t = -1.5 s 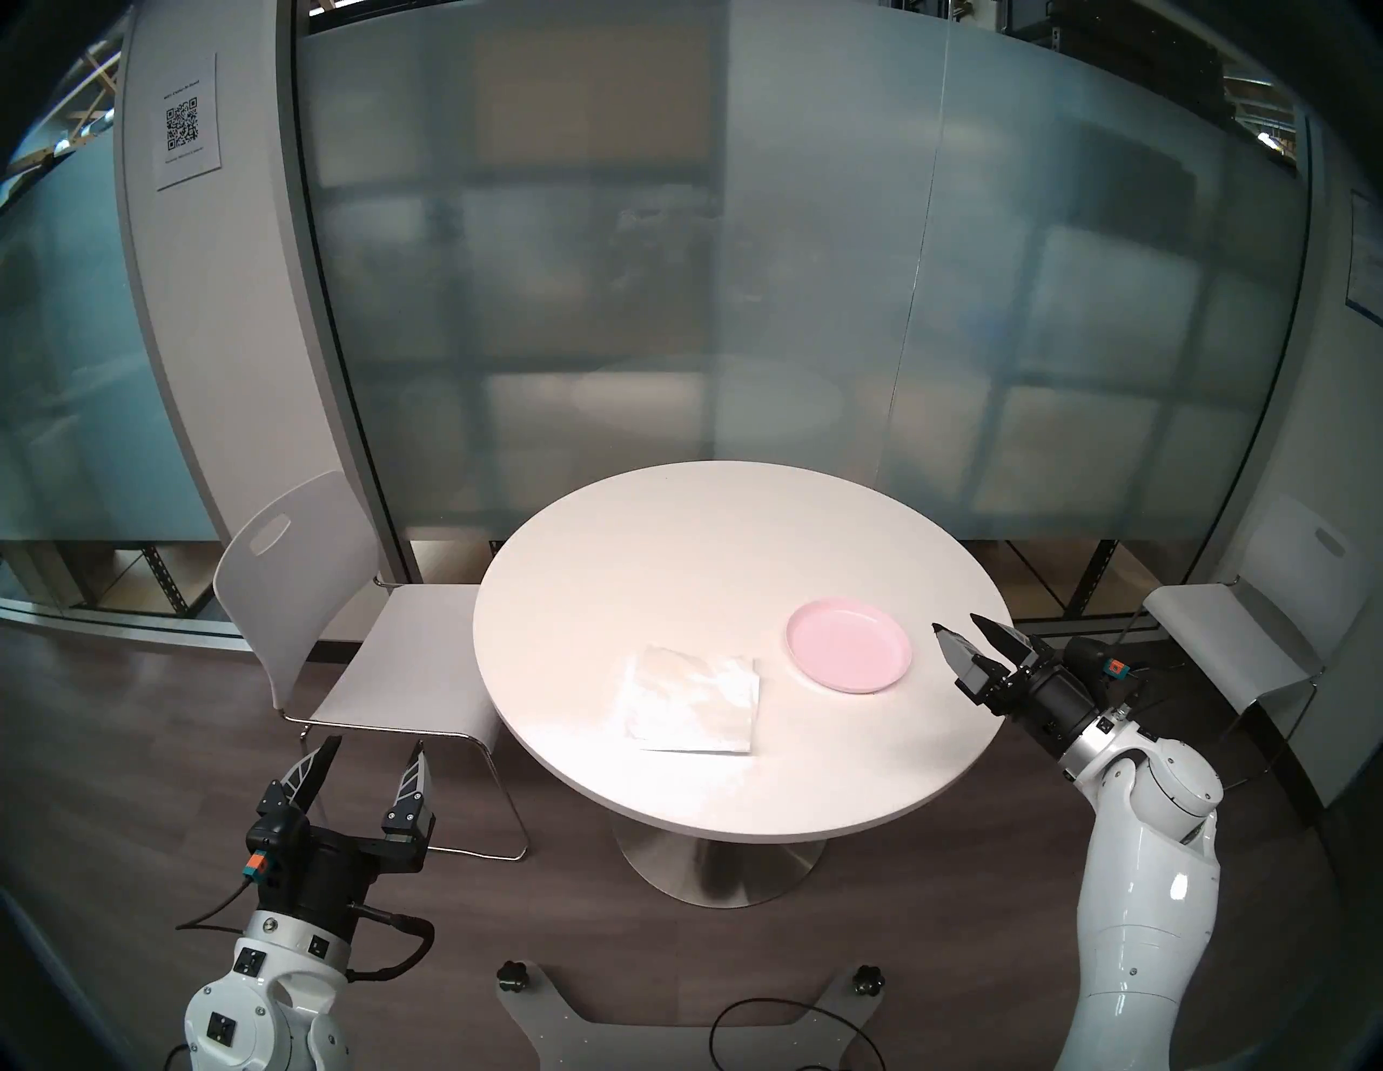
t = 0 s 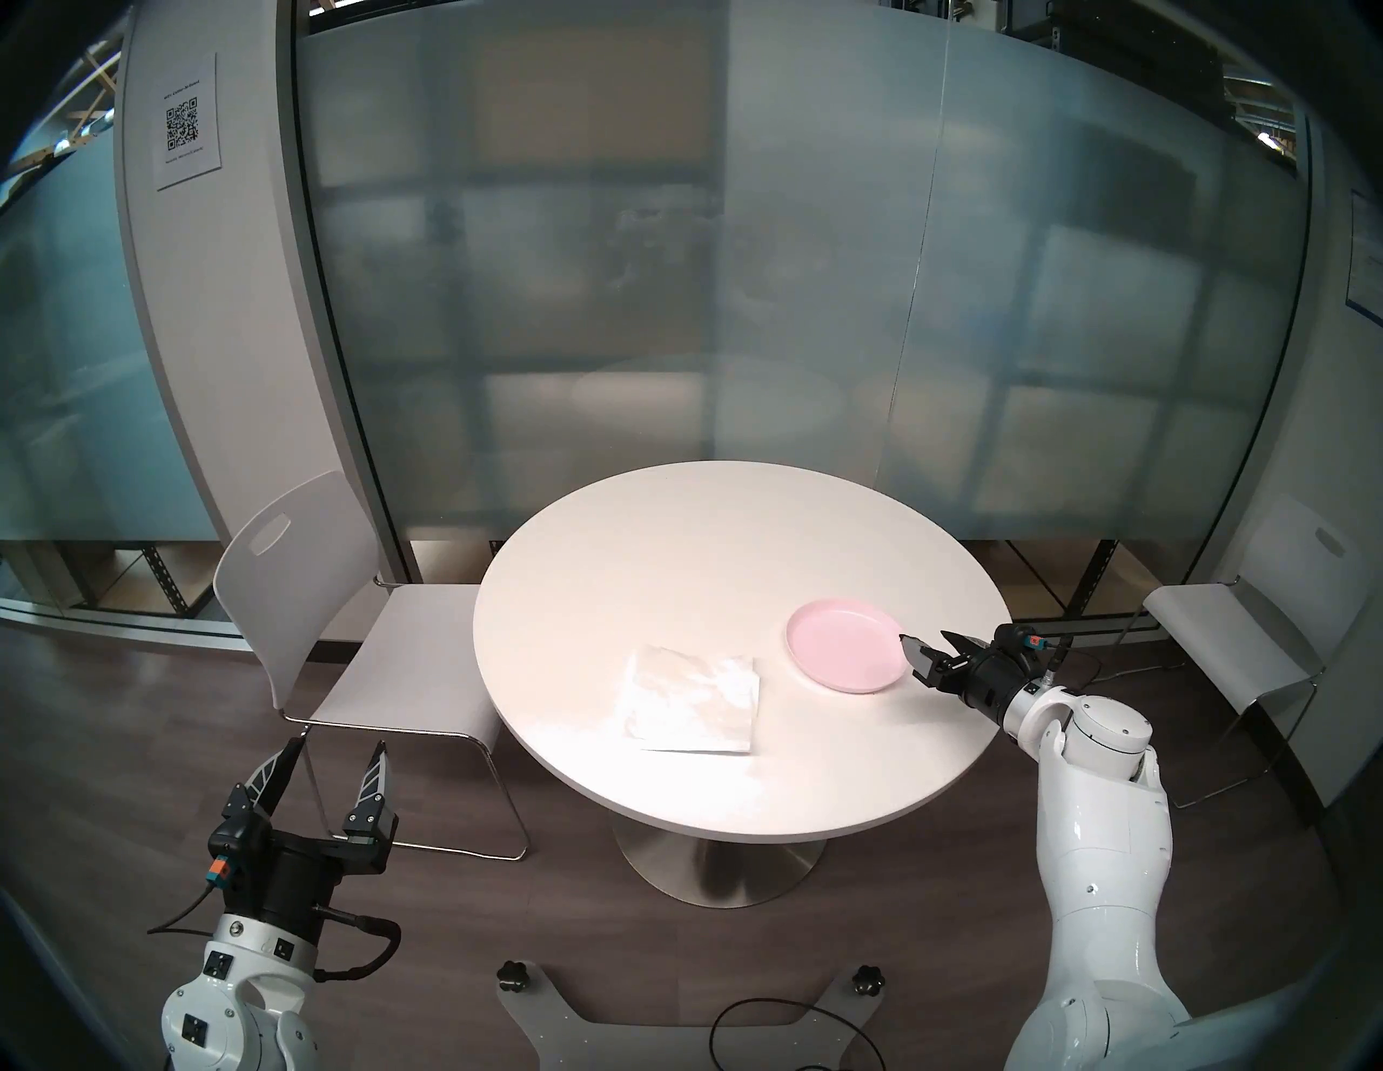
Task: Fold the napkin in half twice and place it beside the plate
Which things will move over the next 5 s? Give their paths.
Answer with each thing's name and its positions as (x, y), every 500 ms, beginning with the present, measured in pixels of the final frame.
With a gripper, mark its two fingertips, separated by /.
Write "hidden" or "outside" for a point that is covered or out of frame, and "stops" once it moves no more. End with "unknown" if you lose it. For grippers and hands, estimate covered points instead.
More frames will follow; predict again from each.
pink plate: (847, 646) (847, 646) (847, 646) (847, 646) (854, 649) (854, 660) (850, 665) (849, 669) (851, 676) (853, 699) (856, 726)
robot's left gripper: (301, 741)/(380, 742) (279, 740)/(358, 737) (277, 737)/(356, 734) (280, 737)/(359, 735) (273, 742)/(352, 739) (267, 745)/(346, 741) (266, 745)/(345, 742) stops
robot's right gripper: (940, 635)/(900, 637) (929, 639)/(888, 642) (924, 651)/(884, 656) (917, 643)/(883, 648) (912, 648)/(888, 653) (904, 637)/(888, 640) (900, 637)/(889, 640) (894, 648)/(883, 652) (887, 649)/(884, 651) (881, 663)/(880, 663) (885, 690)/(884, 691)

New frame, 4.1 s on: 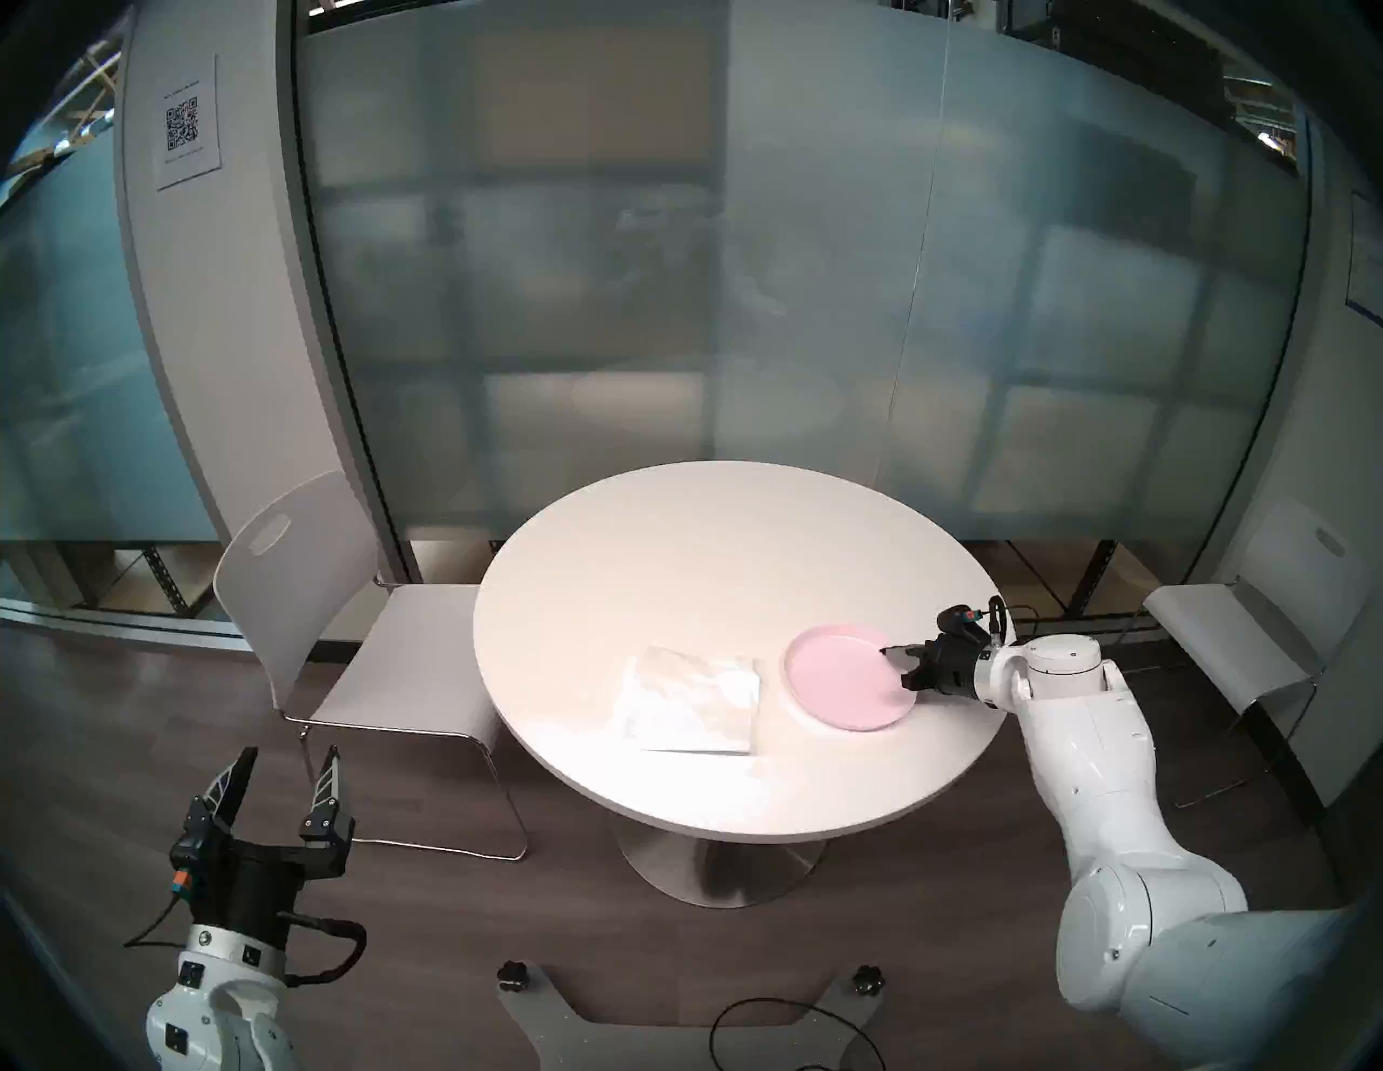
pink plate: (851, 678) (854, 705) (856, 731) (853, 744) (839, 737) stops
robot's left gripper: (254, 752)/(332, 748) (256, 753)/(335, 749) (261, 754)/(340, 751) (258, 758)/(338, 756) (248, 762)/(327, 760) (251, 755)/(330, 753) (267, 754)/(348, 753) (280, 751)/(362, 751) (302, 731)/(386, 733) (317, 718)/(404, 721) (313, 719)/(401, 719)
robot's right gripper: (886, 651)/(884, 652) (880, 668)/(879, 668) (888, 695)/(887, 695) (884, 706)/(883, 707) (869, 698)/(868, 699) (870, 697)/(867, 700) (892, 670)/(882, 678) (929, 605)/(907, 621) (1008, 575)/(968, 598) (1043, 586)/(994, 601) (1028, 589)/(980, 601)

